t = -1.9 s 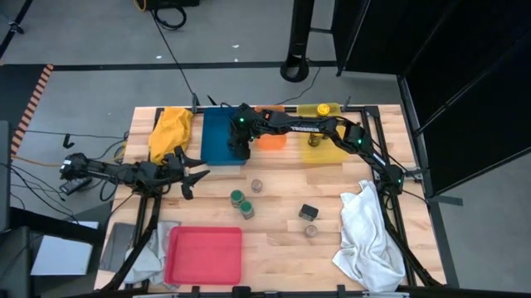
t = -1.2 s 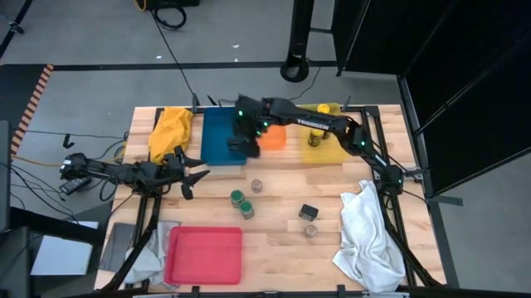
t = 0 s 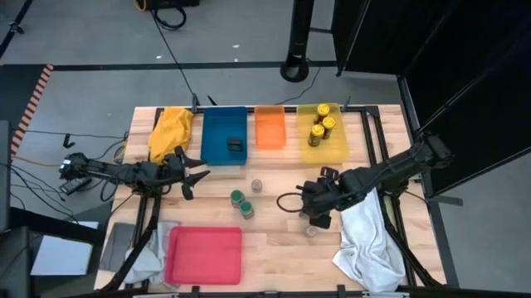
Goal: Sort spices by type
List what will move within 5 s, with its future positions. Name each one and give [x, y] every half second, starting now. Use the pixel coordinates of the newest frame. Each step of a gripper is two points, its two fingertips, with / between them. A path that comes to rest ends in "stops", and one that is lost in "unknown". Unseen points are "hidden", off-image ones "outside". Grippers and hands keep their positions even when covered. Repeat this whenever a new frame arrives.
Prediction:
dark green spice tin: [308, 213] [308, 213] hidden hidden hidden hidden hidden hidden hidden [252, 159] [247, 140]
robot's right gripper: [312, 205]/[315, 192] [306, 212]/[310, 195] [303, 210]/[309, 195] [306, 214]/[311, 199] [309, 211]/[312, 203] [309, 210]/[311, 204] [306, 207]/[308, 201] [289, 199]/[290, 191] [271, 184]/[271, 177] [256, 162]/[257, 154] [253, 143]/[255, 135]

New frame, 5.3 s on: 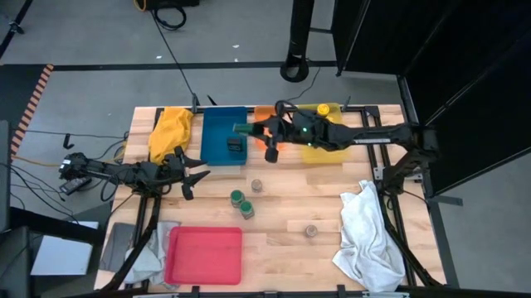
dark green spice tin: [243, 128] [237, 131] [234, 135] [233, 139] [233, 144] [234, 146] [233, 144] [231, 142] [230, 144] [231, 148] [230, 148]
robot's right gripper: [250, 133]/[251, 125] [245, 130]/[246, 124] [233, 142]/[234, 136] [232, 148]/[232, 141] [233, 148]/[234, 142] [235, 150]/[236, 143] [236, 147]/[237, 141] [231, 145]/[232, 139] [232, 145]/[233, 139] [231, 152]/[232, 146] [232, 151]/[233, 145]

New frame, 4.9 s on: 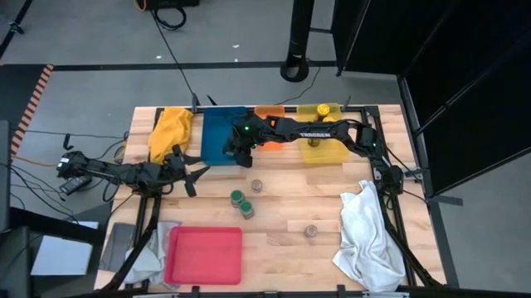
robot's right gripper: [231, 151]/[231, 144] [233, 151]/[234, 145] [234, 151]/[235, 145] [235, 151]/[236, 145] [235, 151]/[236, 144] [234, 155]/[235, 149] [235, 154]/[236, 146] [234, 157]/[234, 148] [230, 152]/[231, 141] [254, 185]/[252, 174] [255, 225]/[249, 214]

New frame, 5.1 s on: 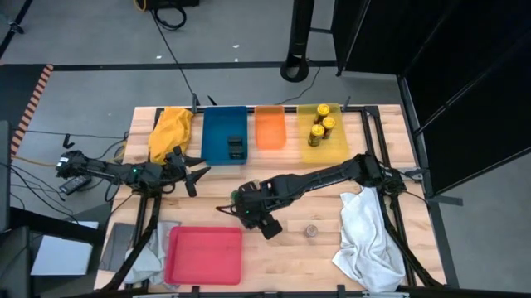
green-lidded spice jar: hidden hidden hidden hidden hidden hidden hidden hidden [238, 227] [228, 248] [223, 247]
robot's right gripper: [254, 222]/[248, 212] [249, 217]/[243, 204] [246, 217]/[239, 203] [246, 217]/[240, 203] [248, 218]/[242, 205] [248, 216]/[243, 205] [246, 213]/[242, 202] [244, 215]/[239, 204] [240, 233]/[233, 222] [234, 251]/[224, 240] [227, 250]/[218, 240]

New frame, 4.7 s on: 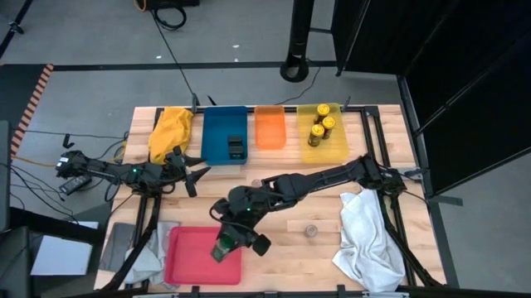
green-lidded spice jar: [222, 249] [223, 245] [225, 239] [228, 237] [231, 237] [222, 244] [215, 249] stops
robot's right gripper: [230, 252]/[219, 241] [226, 247]/[217, 237] [227, 243]/[219, 233] [229, 241]/[221, 231] [230, 242]/[222, 231] [230, 242]/[222, 231] [223, 245]/[215, 233] [217, 254]/[209, 242] [209, 259]/[202, 247] [219, 262]/[213, 250] [218, 256]/[211, 243]

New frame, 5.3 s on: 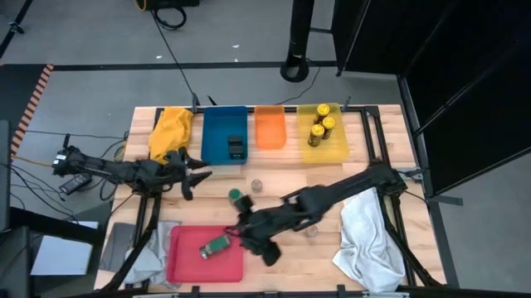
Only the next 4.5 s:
robot's left gripper: [211, 164]/[212, 172] [217, 182]/[215, 193] [235, 197]/[233, 209] [235, 202]/[236, 212] [214, 225]/[218, 233] [211, 239]/[216, 247] [209, 244]/[214, 252] [207, 247]/[211, 254] [204, 251]/[206, 259] [205, 248]/[207, 261]
robot's right gripper: [238, 246]/[231, 231] [284, 224]/[280, 206] [315, 224]/[313, 207] [326, 239]/[325, 222] [339, 255]/[336, 236] stops

